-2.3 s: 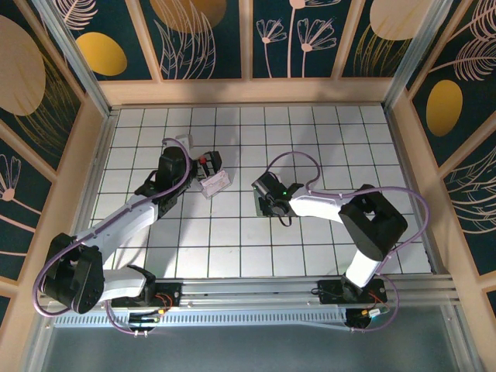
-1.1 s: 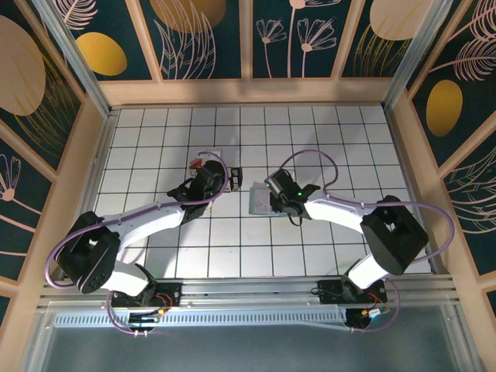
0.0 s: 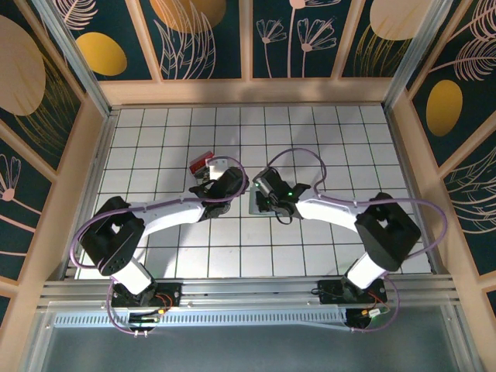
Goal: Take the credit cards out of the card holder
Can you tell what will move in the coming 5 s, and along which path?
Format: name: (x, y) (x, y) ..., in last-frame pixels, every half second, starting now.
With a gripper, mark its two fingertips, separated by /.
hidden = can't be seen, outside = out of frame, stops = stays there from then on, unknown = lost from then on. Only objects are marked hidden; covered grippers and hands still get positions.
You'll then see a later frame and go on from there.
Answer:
robot's left gripper: (210, 178)/(237, 174) (198, 179)/(225, 173) (196, 180)/(223, 172) (195, 179)/(222, 172) (215, 187)/(242, 186) (228, 199)/(254, 202) (230, 200)/(256, 203) (229, 200)/(255, 202) (241, 193)/(267, 199) (259, 189)/(284, 198) (261, 190)/(285, 199)
robot's right gripper: (261, 198)/(266, 197) (254, 202)/(266, 200) (253, 205)/(266, 203) (260, 204)/(263, 204) (268, 209)/(268, 209) (269, 207)/(270, 207) (269, 204)/(274, 203) (281, 202)/(288, 202) (289, 198)/(296, 198) (302, 182)/(311, 184) (307, 182)/(316, 184)

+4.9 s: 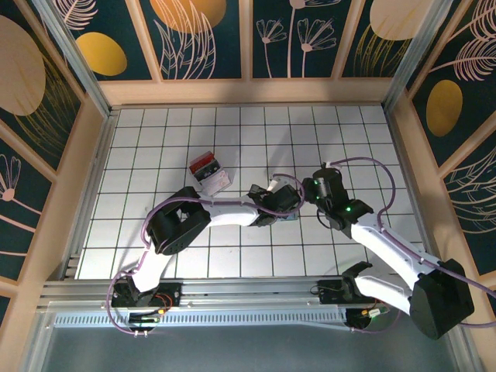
robot's left gripper: (261, 190)/(286, 200) (250, 179)/(278, 184) (223, 192)/(249, 194) (224, 197)/(250, 199) (226, 199)/(252, 201) stops
robot's right gripper: (306, 182)/(315, 185) (305, 178)/(314, 180) (276, 192)/(282, 193) (265, 200)/(270, 201) (266, 203)/(271, 204) (269, 204)/(274, 205) (269, 205)/(274, 206) (268, 205)/(271, 206) (269, 203)/(270, 204) (266, 202)/(268, 203) (271, 201)/(272, 202)

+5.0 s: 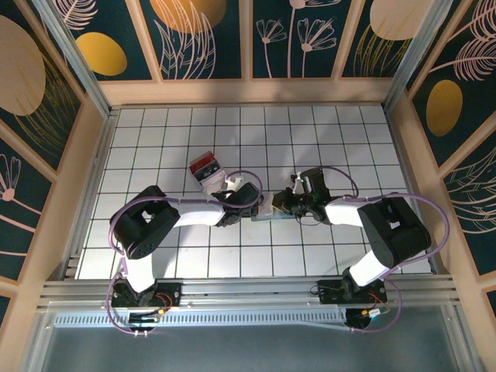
pale pink credit card: (265, 205) (267, 204) (270, 203) (274, 203) (277, 202) stops
robot's left gripper: (226, 201)/(252, 202) (226, 201)/(252, 202) (226, 201)/(252, 201) (226, 201)/(252, 201) (226, 201)/(252, 201) (234, 192)/(260, 195) (243, 197)/(268, 203) (243, 198)/(269, 203) (243, 198)/(269, 203) (242, 197)/(268, 202) (240, 195)/(265, 200)
robot's right gripper: (271, 202)/(271, 202) (272, 200)/(273, 201) (275, 201)/(276, 201) (281, 201)/(281, 201) (283, 201)/(283, 201) (283, 201)/(283, 201) (283, 201)/(283, 201) (279, 199)/(281, 200) (279, 201)/(279, 201) (282, 200)/(282, 200) (285, 199)/(285, 199)

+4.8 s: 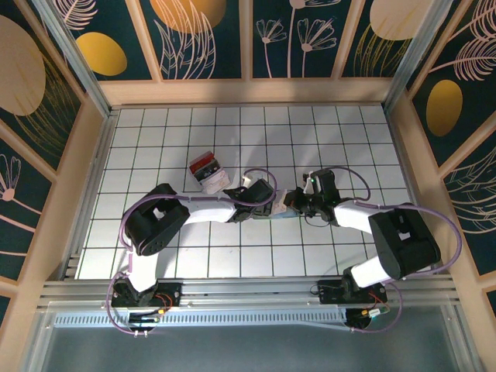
pale pink credit card: (279, 202) (281, 198) (284, 194) (279, 184) (272, 175) (266, 166) (265, 166) (260, 167) (242, 170) (224, 173) (214, 177)
robot's left gripper: (241, 196)/(267, 200) (240, 192)/(266, 196) (238, 184)/(266, 185) (236, 174)/(262, 172) (237, 162)/(255, 162) (251, 158)/(260, 159) (254, 162)/(262, 163) (263, 163)/(263, 164) (251, 148)/(251, 149) (219, 154)/(219, 154) (215, 164)/(216, 164)
robot's right gripper: (284, 200)/(284, 200) (286, 197)/(286, 197) (288, 193)/(288, 193) (283, 182)/(283, 182) (274, 168)/(274, 168) (271, 167)/(271, 167) (271, 166)/(271, 166) (270, 166)/(270, 166) (273, 163)/(281, 162) (292, 165)/(305, 167) (297, 165)/(310, 168)

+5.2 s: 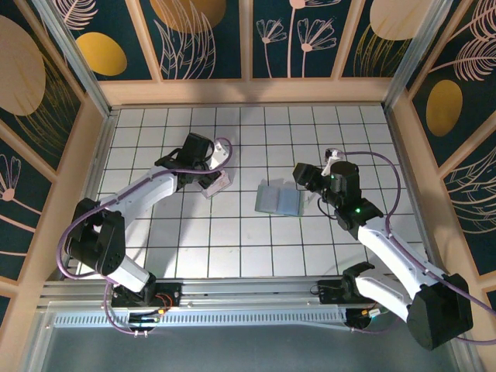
green card holder: (279, 201) (279, 201) (279, 201) (279, 201) (279, 201) (279, 201) (279, 201) (273, 204) (266, 206) (260, 209) (260, 209)
robot's left gripper: (214, 168)/(214, 168) (216, 175)/(216, 175) (216, 178)/(216, 178) (217, 178)/(218, 179) (215, 172)/(219, 177) (199, 146)/(217, 158) (187, 149)/(215, 153) (188, 148)/(216, 147) stops
robot's right gripper: (297, 165)/(310, 168) (296, 166)/(310, 169) (296, 166)/(310, 169) (296, 167)/(310, 170) (297, 173)/(311, 177) (287, 194)/(298, 196) (268, 192)/(279, 192) (263, 195)/(274, 195) (253, 204)/(263, 201) (249, 206)/(262, 201) (248, 210)/(262, 205)

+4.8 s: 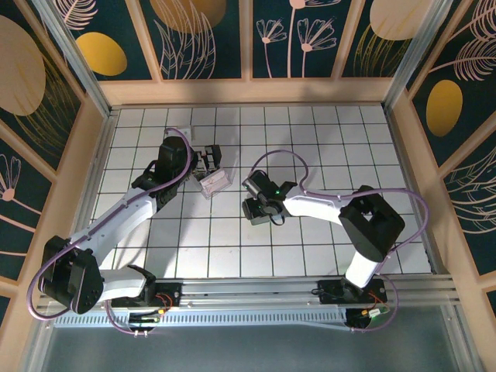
robot's left gripper: (188, 148)/(215, 146) (188, 148)/(215, 146) (188, 148)/(215, 146) (188, 148)/(215, 146) (187, 149)/(215, 146) (187, 149)/(215, 147) (187, 149)/(214, 147) (187, 149)/(214, 147) (192, 149)/(220, 148) (192, 150)/(220, 148) (197, 153)/(225, 152)
robot's right gripper: (248, 209)/(262, 203) (251, 212)/(264, 207) (253, 210)/(260, 208) (255, 210)/(264, 206) (259, 206)/(268, 203) (259, 205)/(270, 202) (259, 205)/(270, 202) (262, 206)/(273, 203) (259, 204)/(271, 201) (260, 211)/(273, 207) (265, 207)/(271, 206)

